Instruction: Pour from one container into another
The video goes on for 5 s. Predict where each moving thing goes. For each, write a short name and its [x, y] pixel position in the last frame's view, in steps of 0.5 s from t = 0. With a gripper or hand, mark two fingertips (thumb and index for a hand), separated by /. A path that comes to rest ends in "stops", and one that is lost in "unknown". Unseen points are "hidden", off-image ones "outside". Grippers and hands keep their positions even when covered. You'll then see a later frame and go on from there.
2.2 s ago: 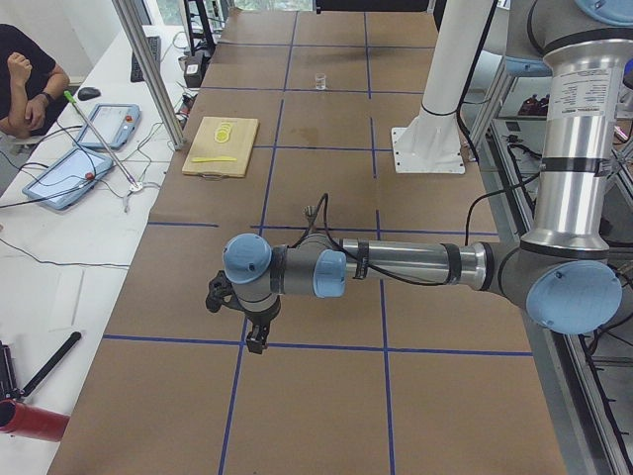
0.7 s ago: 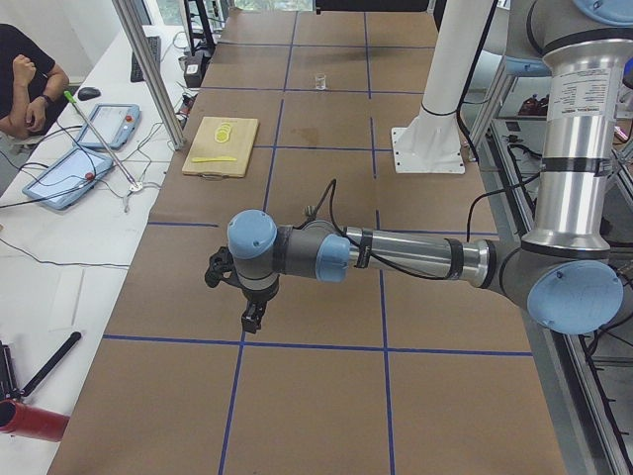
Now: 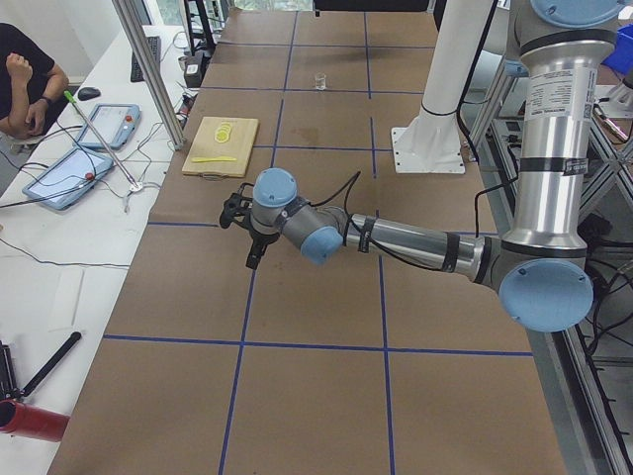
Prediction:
human hand on the left: [25, 62]/[21, 58] [25, 109]/[23, 112] [27, 124]/[25, 130] [28, 113]/[28, 119] [30, 102]/[31, 108] [16, 76]/[13, 75] [12, 60]/[6, 56] [20, 56]/[14, 53] [32, 67]/[29, 64] [45, 83]/[46, 80] [56, 96]/[60, 94]
human hand on the right: [27, 122]/[31, 133] [25, 121]/[30, 132] [24, 115]/[30, 127] [22, 104]/[30, 120] [20, 94]/[30, 112] [22, 102]/[22, 119] [23, 105]/[20, 121] [23, 98]/[26, 117] [26, 98]/[31, 115] [30, 101]/[35, 115] [33, 101]/[39, 113]
robot's left gripper: [254, 264]/[267, 236] [259, 229]/[270, 205] [272, 216]/[280, 193] [289, 210]/[295, 187] [306, 218]/[310, 197] [311, 227]/[313, 206] [311, 228]/[313, 207] [310, 233]/[312, 213] [308, 234]/[310, 217] stops

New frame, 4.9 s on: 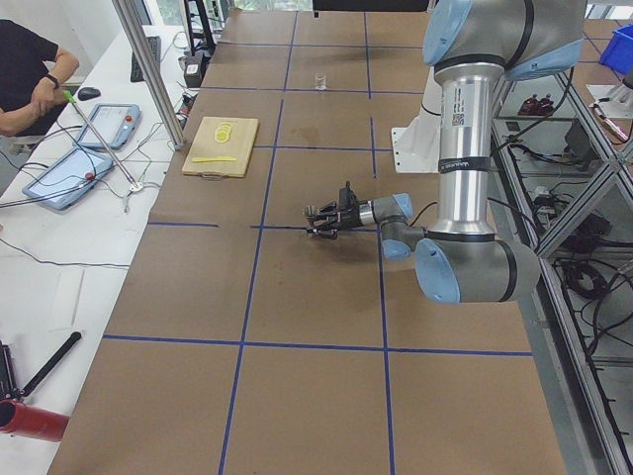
metal jigger: [311, 222] [311, 221] [311, 221] [310, 211] [310, 195] [310, 181] stops
human hand on the left: [57, 97]/[61, 95] [45, 83]/[49, 84] [33, 70]/[36, 73] [30, 84]/[33, 88] [32, 111]/[35, 116] [33, 137]/[37, 143] [30, 137]/[35, 143] [30, 137]/[35, 143] [26, 136]/[32, 144] [22, 134]/[29, 146] [19, 133]/[27, 147]
human hand on the right: [34, 103]/[40, 115] [29, 84]/[35, 96] [24, 65]/[31, 77] [33, 64]/[40, 75] [49, 74]/[56, 81] [63, 82]/[71, 87] stops
robot's left gripper: [307, 231]/[308, 221] [307, 230]/[308, 222] [307, 227]/[307, 222] [307, 221]/[307, 217] [306, 202]/[307, 197] [306, 187]/[307, 182] stops
robot's right gripper: [317, 19]/[316, 11] [317, 19]/[316, 11] [316, 19]/[316, 11] [315, 19]/[314, 11] [316, 22]/[312, 16] [321, 42]/[317, 38] [327, 53]/[324, 47] [324, 56]/[324, 49] [331, 67]/[330, 57] [332, 78]/[332, 67] [329, 84]/[330, 73]

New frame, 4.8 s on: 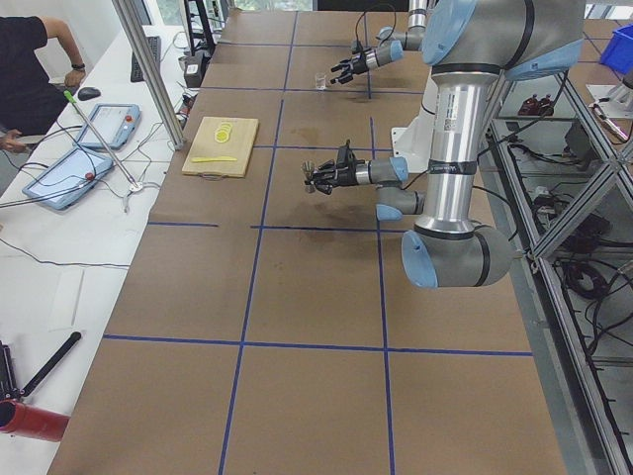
metal jigger: [309, 177] [309, 176] [309, 176] [309, 176] [309, 176] [309, 176] [309, 176] [310, 168] [312, 153] [314, 139] [316, 131]
robot's left gripper: [305, 183]/[306, 178] [305, 182]/[306, 178] [304, 182]/[306, 177] [304, 181]/[306, 177] [304, 181]/[306, 176] [304, 181]/[306, 177] [304, 182]/[305, 177] [305, 179]/[306, 174] [307, 159]/[308, 155] [310, 145]/[312, 141] [311, 140]/[314, 137]
robot's right gripper: [330, 83]/[331, 72] [326, 84]/[328, 73] [319, 89]/[322, 78] [319, 89]/[321, 79] [319, 90]/[321, 79] [318, 89]/[320, 81] [317, 87]/[318, 81] [313, 85]/[314, 79] [309, 84]/[310, 78] stops

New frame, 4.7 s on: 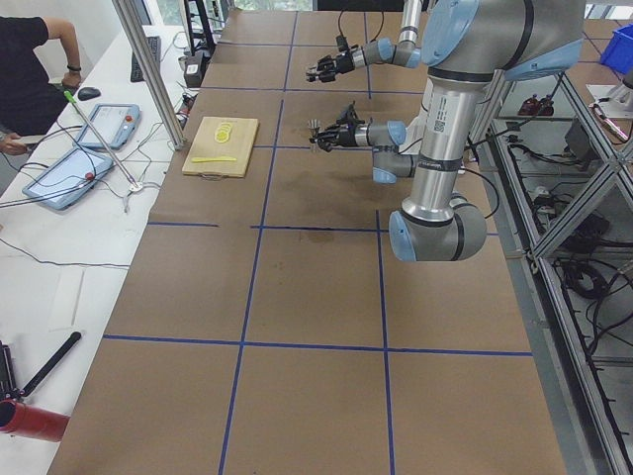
metal jigger: [315, 135] [316, 129] [318, 125] [318, 125] [318, 125] [318, 123] stops
robot's left gripper: [310, 142]/[312, 138] [312, 137]/[314, 134] [315, 130]/[317, 127] [315, 129]/[317, 126] [315, 130]/[317, 127] [315, 127]/[317, 124] stops

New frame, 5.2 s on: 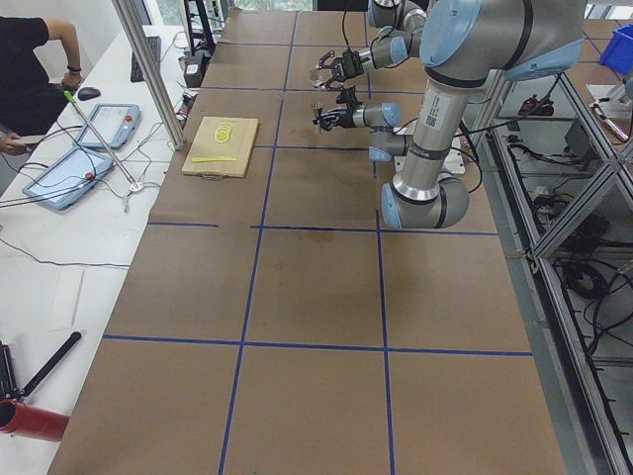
metal jigger: [318, 118] [318, 118] [318, 118] [318, 118] [318, 118] [318, 118] [317, 119] [317, 122] [317, 125] [316, 152] [316, 175]
small clear glass: [316, 77] [316, 77] [316, 77] [315, 77] [315, 77] [315, 77] [314, 76] [313, 75] [312, 73] [310, 70] [309, 67]
human hand on the left: [18, 136]/[27, 147] [21, 135]/[28, 147] [24, 134]/[30, 146] [28, 133]/[33, 144] [42, 125]/[46, 130] [51, 120]/[55, 121] stops
robot's left gripper: [314, 123]/[316, 120] [314, 123]/[316, 120] [314, 123]/[316, 120] [314, 123]/[316, 120] [314, 123]/[316, 120] [314, 123]/[316, 120] [314, 123]/[316, 121] [314, 123]/[316, 121] [313, 129]/[316, 126] [312, 153]/[315, 149] [308, 183]/[310, 178]
robot's right gripper: [311, 89]/[307, 77] [311, 89]/[307, 76] [311, 88]/[307, 76] [311, 88]/[306, 76] [311, 87]/[306, 75] [311, 87]/[306, 75] [310, 87]/[305, 75] [309, 86]/[305, 73] [306, 83]/[305, 73] [305, 79]/[304, 71] [304, 75]/[303, 67]

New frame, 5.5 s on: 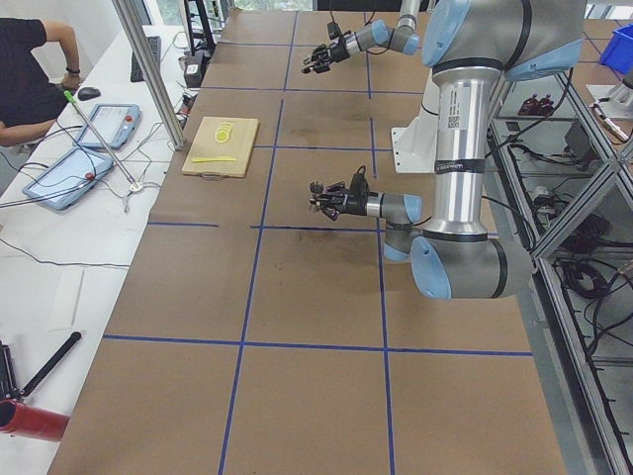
metal jigger: [316, 197] [317, 210] [318, 222] [319, 227] [321, 228] stops
robot's left gripper: [310, 201]/[312, 196] [314, 219]/[315, 214] [314, 226]/[315, 221] [314, 230]/[315, 226] [315, 230]/[317, 226] [317, 230]/[319, 226] [317, 236]/[319, 231] [319, 236]/[326, 217] [320, 236]/[329, 216] [324, 244]/[333, 224] [331, 251]/[343, 231]

